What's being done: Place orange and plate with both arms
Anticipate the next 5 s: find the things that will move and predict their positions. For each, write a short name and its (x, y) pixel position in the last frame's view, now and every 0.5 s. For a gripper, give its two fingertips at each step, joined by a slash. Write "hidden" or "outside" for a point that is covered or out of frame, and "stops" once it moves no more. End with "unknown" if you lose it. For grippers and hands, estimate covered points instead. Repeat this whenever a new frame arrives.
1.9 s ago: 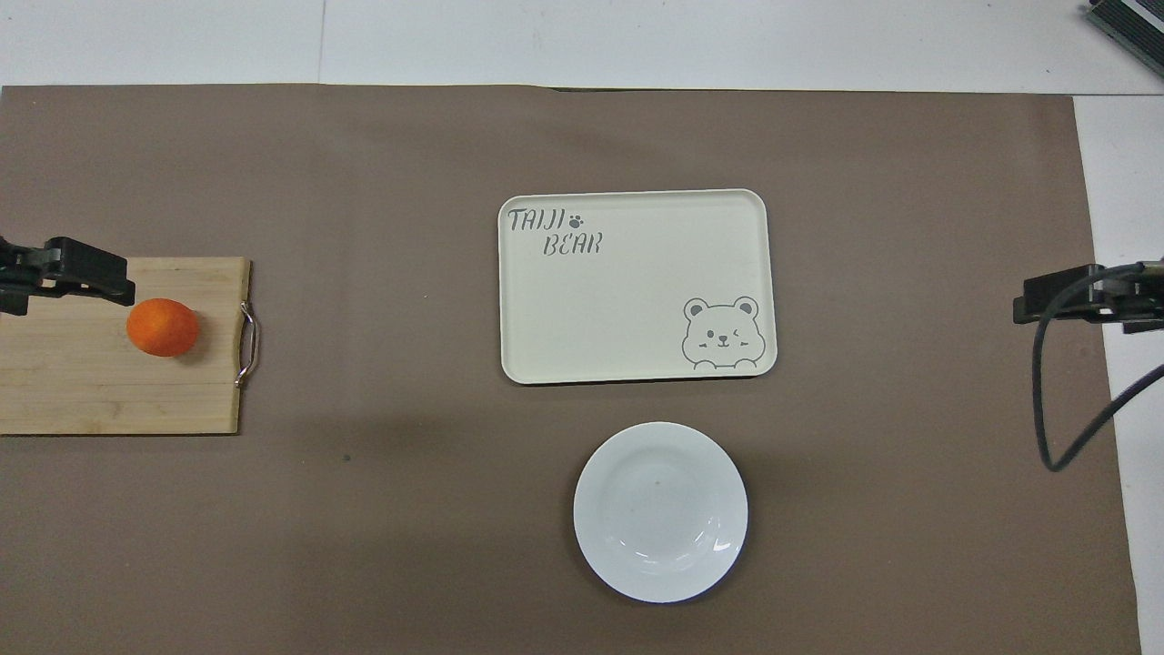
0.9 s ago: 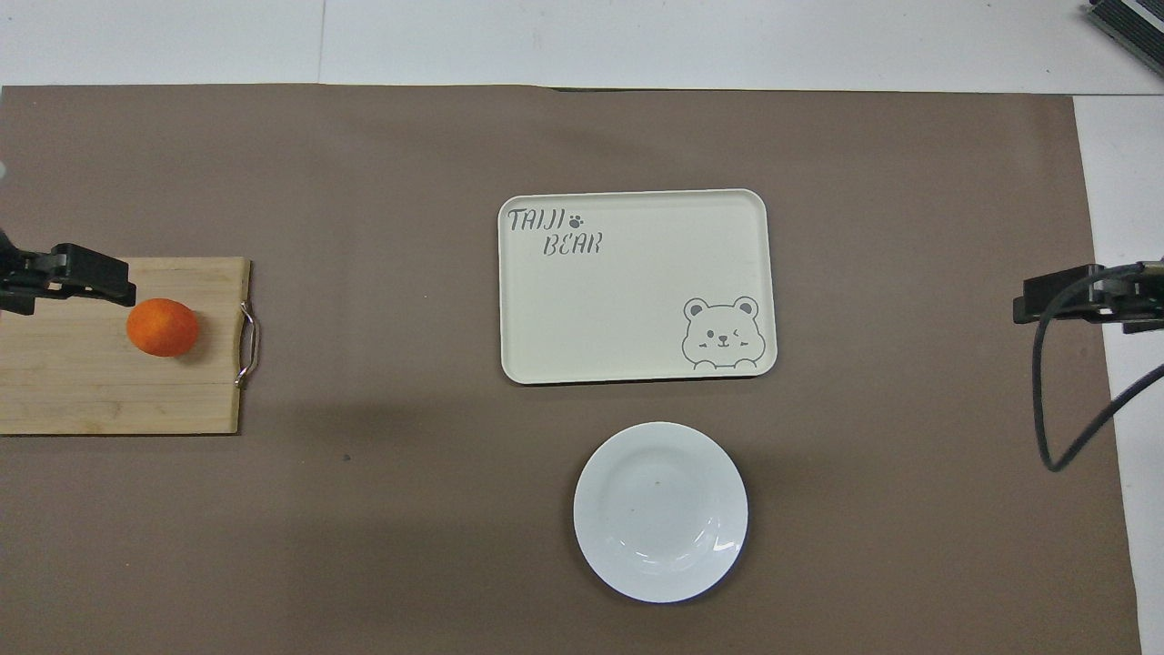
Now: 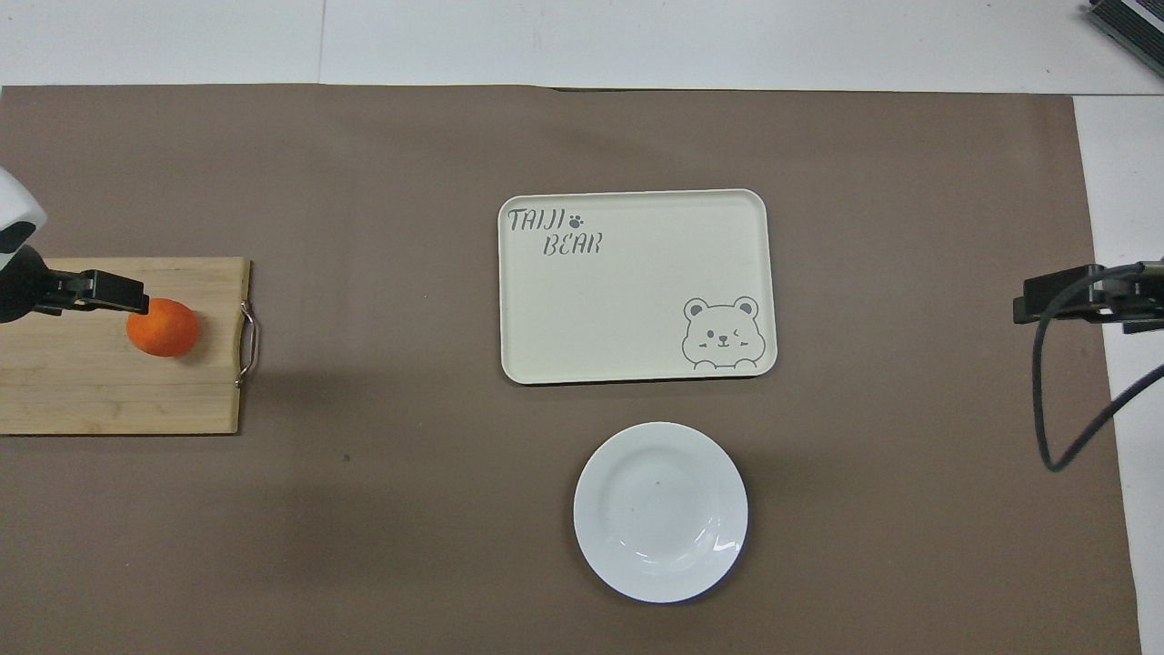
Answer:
orange: (162, 327) (162, 327) (162, 327) (164, 327) (162, 323) (146, 304) (144, 284) (217, 291) (365, 329) (523, 407) hidden
robot's left gripper: (137, 302)/(54, 304) (154, 303)/(81, 297) (183, 308)/(116, 298) (198, 329)/(138, 316) (191, 331)/(142, 320) (177, 303)/(124, 299) (172, 277)/(113, 281) (234, 283)/(167, 291) (405, 318)/(338, 328) (559, 394)/(501, 398) (649, 458)/(595, 466)

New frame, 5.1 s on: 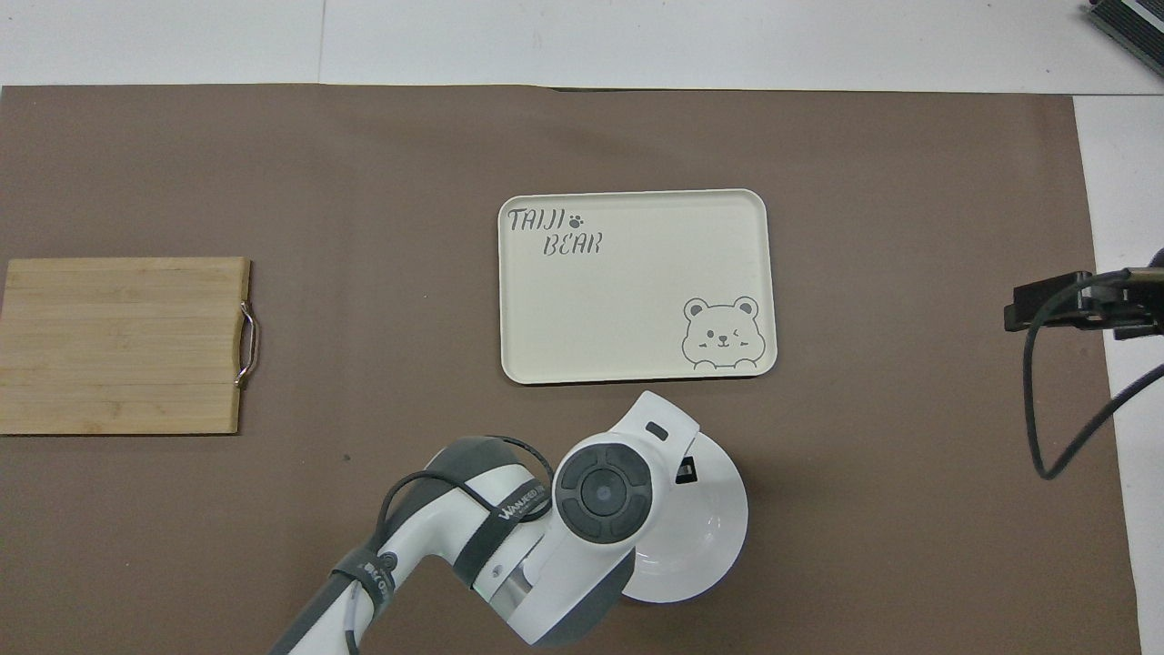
orange: hidden hidden (657, 497) (657, 497) (657, 497) (657, 497) (657, 497) (657, 497) (657, 497) (639, 485) (611, 493)
robot's left gripper: (665, 469)/(612, 479) (685, 467)/(621, 483) (584, 356)/(515, 382) (370, 260)/(295, 281) (258, 259)/(173, 272) (171, 277)/(79, 283) (148, 301)/(50, 307) stops
robot's right gripper: (1118, 327)/(1015, 318) (1116, 327)/(1013, 319) (1047, 339)/(966, 337) (934, 391)/(892, 388) (858, 442)/(828, 443) (808, 470)/(785, 473) (764, 489)/(742, 496) (730, 497)/(706, 500) (722, 504)/(704, 506) (710, 505)/(709, 505) (706, 489)/(705, 489)

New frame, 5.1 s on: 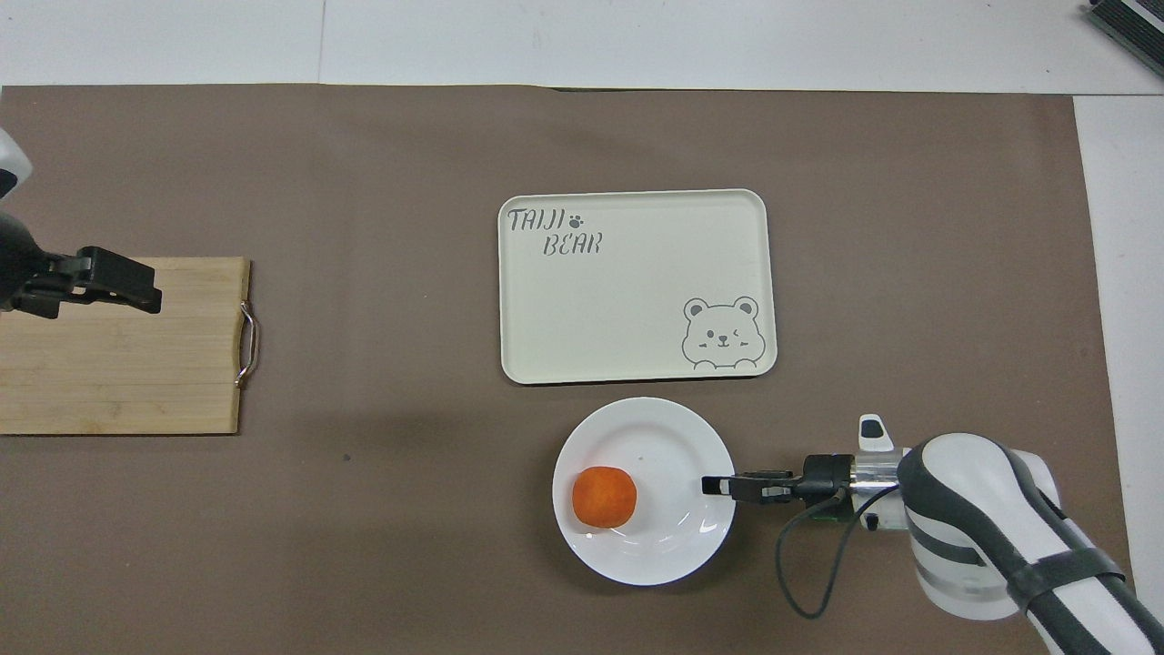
orange: (604, 497) (635, 430) (659, 352) (660, 296) (664, 295) (662, 304) (672, 296) (678, 257) (680, 265) (683, 285) (678, 289)
white plate: (644, 491) (635, 411) (631, 331) (631, 277) (635, 278) (641, 284) stops
robot's right gripper: (705, 484)/(704, 485) (700, 410)/(699, 410) (698, 312)/(697, 312) (692, 271)/(690, 271) (695, 284)/(694, 284) (698, 287)/(691, 283) (730, 292)/(697, 278) (783, 277)/(735, 266) (879, 269)/(812, 268) (975, 292)/(899, 287) (1101, 315)/(1006, 310)

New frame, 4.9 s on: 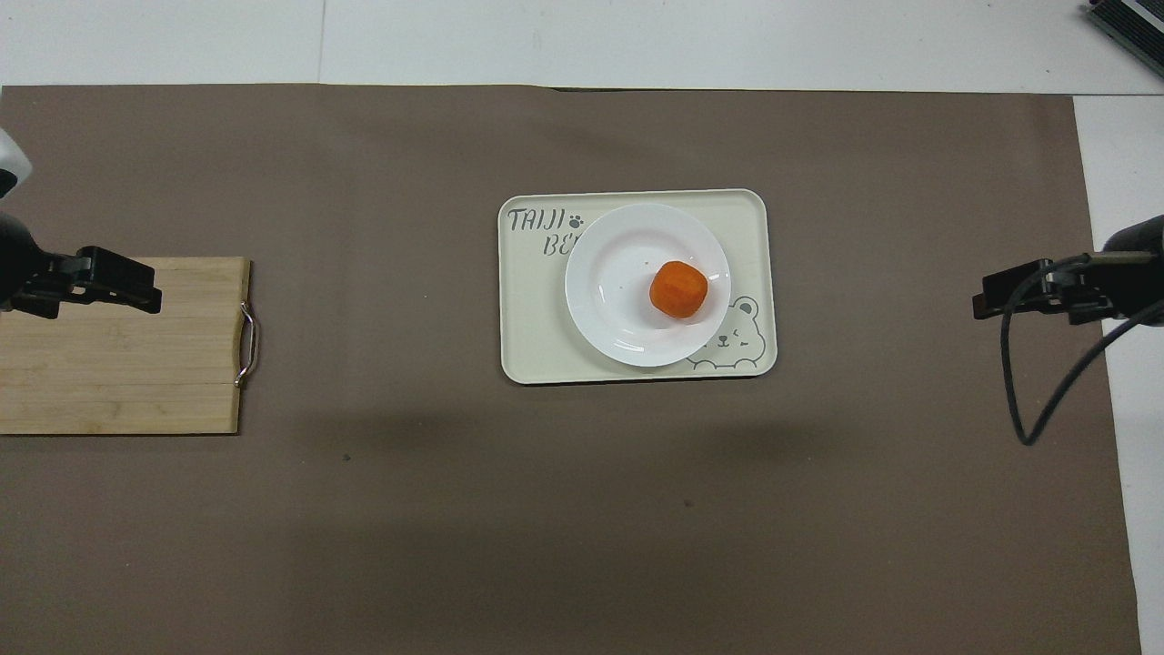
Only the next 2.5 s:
robot's right gripper: (1072, 313)/(982, 307) outside/(1067, 326) (1152, 340)/(1048, 343) (1150, 344)/(1047, 347) (1153, 346)/(1050, 351) (1161, 343)/(1056, 350)

